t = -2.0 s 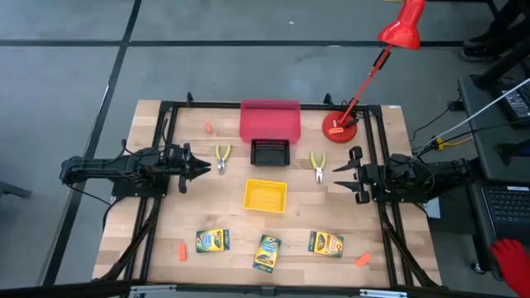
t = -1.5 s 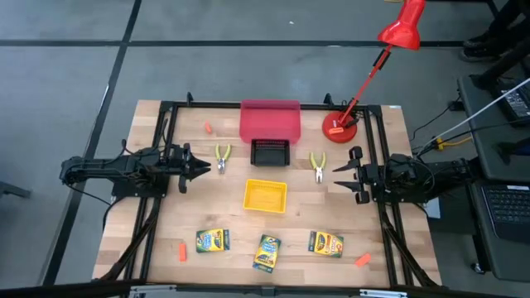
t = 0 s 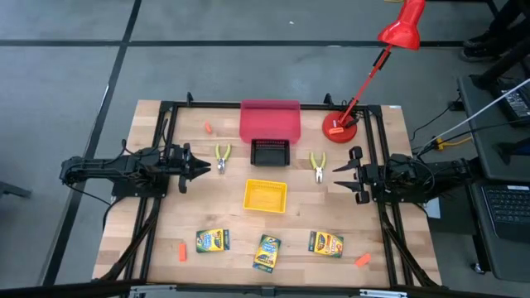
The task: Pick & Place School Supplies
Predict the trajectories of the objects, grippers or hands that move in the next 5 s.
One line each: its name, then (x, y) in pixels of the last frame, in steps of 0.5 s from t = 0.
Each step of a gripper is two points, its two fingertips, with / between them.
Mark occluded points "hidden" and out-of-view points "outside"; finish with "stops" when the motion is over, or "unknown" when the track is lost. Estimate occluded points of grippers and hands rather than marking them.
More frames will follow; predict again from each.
robot's left gripper: (211, 165)/(211, 169) (211, 165)/(211, 169) (211, 165)/(211, 169) (211, 165)/(211, 169) (211, 165)/(211, 169) (211, 165)/(211, 169) (211, 165)/(211, 169) (212, 168)/(211, 171) (198, 185)/(195, 190) (201, 183)/(199, 189) (232, 190)/(232, 193)
robot's right gripper: (334, 182)/(333, 171) (334, 182)/(333, 171) (334, 182)/(333, 171) (334, 182)/(333, 171) (334, 182)/(333, 171) (334, 182)/(333, 171) (334, 182)/(333, 171) (335, 177)/(333, 168) (352, 180)/(346, 170) (363, 184)/(356, 173) (338, 187)/(333, 177)

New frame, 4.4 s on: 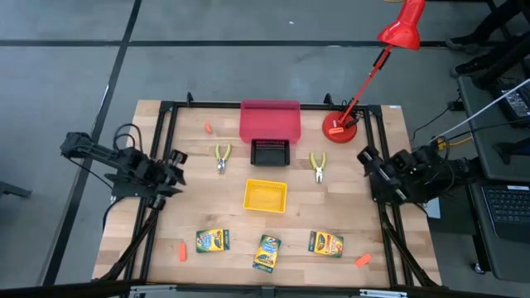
yellow and green crayon box: (267, 253) (267, 253) (267, 253) (267, 253) (267, 253) (267, 253) (267, 253) (270, 254) (272, 251) (274, 249) (276, 213)
robot's left gripper: (188, 185)/(185, 191) (230, 181)/(229, 185) (239, 220)/(239, 222) (255, 235)/(255, 239) (260, 234)/(257, 238) (260, 241)/(256, 245) (265, 241)/(261, 244) (265, 244)/(261, 247) (268, 244)/(264, 247) (266, 246)/(266, 246) (267, 239)/(267, 239)
robot's right gripper: (372, 186)/(363, 176) (343, 182)/(338, 172) (332, 209)/(326, 200) (329, 236)/(322, 226) (333, 240)/(325, 230) (336, 244)/(328, 233) (338, 246)/(330, 235) (339, 247)/(330, 236) (339, 247)/(330, 236) (342, 249)/(332, 239) (338, 256)/(329, 245)

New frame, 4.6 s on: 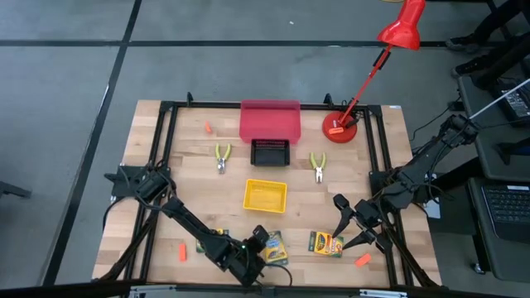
yellow and green crayon box: (275, 248) (276, 204) (277, 160) (271, 132) (259, 127) (264, 120) stops
robot's left gripper: (266, 245)/(266, 245) (268, 238)/(268, 238) (274, 192)/(274, 192) (270, 125)/(270, 125) (251, 129)/(251, 129) (256, 123)/(256, 123) (257, 117)/(257, 120) (245, 140)/(245, 148) (221, 193)/(222, 201) (220, 218)/(221, 225) (213, 224)/(214, 230)
robot's right gripper: (342, 249)/(332, 239) (339, 259)/(330, 248) (333, 255)/(326, 243) (332, 251)/(327, 239) (332, 248)/(328, 235) (333, 249)/(329, 236) (333, 249)/(329, 237) (337, 251)/(333, 238) stops

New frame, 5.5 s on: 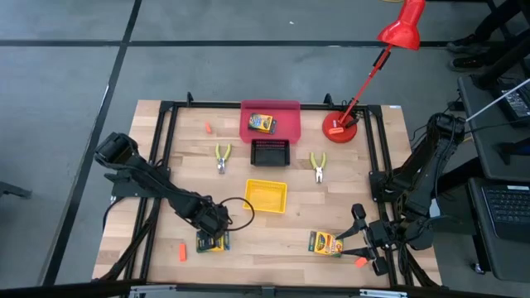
robot's left gripper: (213, 225)/(214, 231) (213, 228)/(213, 228) (217, 231)/(217, 231) (227, 231)/(227, 233) (222, 229)/(222, 234) (215, 229)/(215, 229) (219, 219)/(219, 219) (208, 235)/(208, 235) (203, 239)/(203, 239) (205, 233)/(205, 234) (215, 217)/(215, 217)

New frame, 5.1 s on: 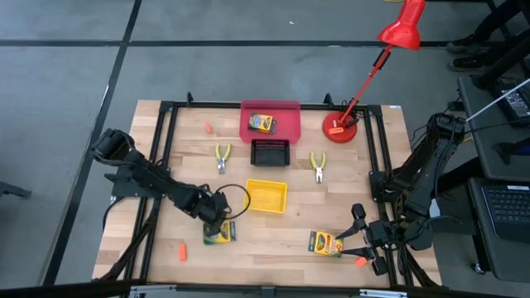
yellow and green crayon box: (219, 233) (219, 233) (219, 233) (215, 232) (217, 232) (224, 233) (231, 234) (237, 237) (243, 240) (252, 240) (260, 240)
robot's left gripper: (217, 213)/(217, 213) (217, 221)/(217, 221) (210, 227)/(210, 227) (202, 229)/(202, 229) (199, 232)/(199, 232) (198, 229)/(198, 229) (217, 223)/(217, 223) (223, 231)/(223, 231) (226, 242)/(226, 242) (242, 237)/(242, 237) (240, 229)/(240, 229)
robot's right gripper: (340, 252)/(336, 239) (340, 252)/(336, 239) (339, 250)/(335, 237) (336, 248)/(333, 235) stops

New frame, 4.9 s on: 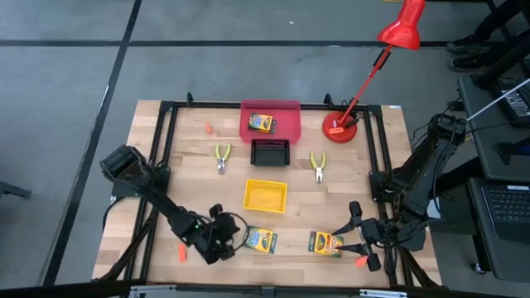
yellow and green crayon box: (260, 240) (260, 240) (259, 238) (258, 233) (258, 233) (254, 232) (253, 231) stops
robot's left gripper: (240, 229)/(240, 229) (249, 237)/(249, 237) (250, 233)/(250, 233) (248, 229)/(248, 230) (245, 230)/(245, 230) (241, 230)/(241, 230) (240, 229)/(240, 229) (239, 229)/(239, 229) stops
robot's right gripper: (335, 248)/(332, 235) (320, 249)/(317, 238) (308, 253)/(304, 242) (307, 254)/(303, 242) (307, 254)/(303, 242) (306, 255)/(302, 244) (292, 249)/(289, 239) (281, 240)/(277, 232) (274, 239)/(270, 232) stops

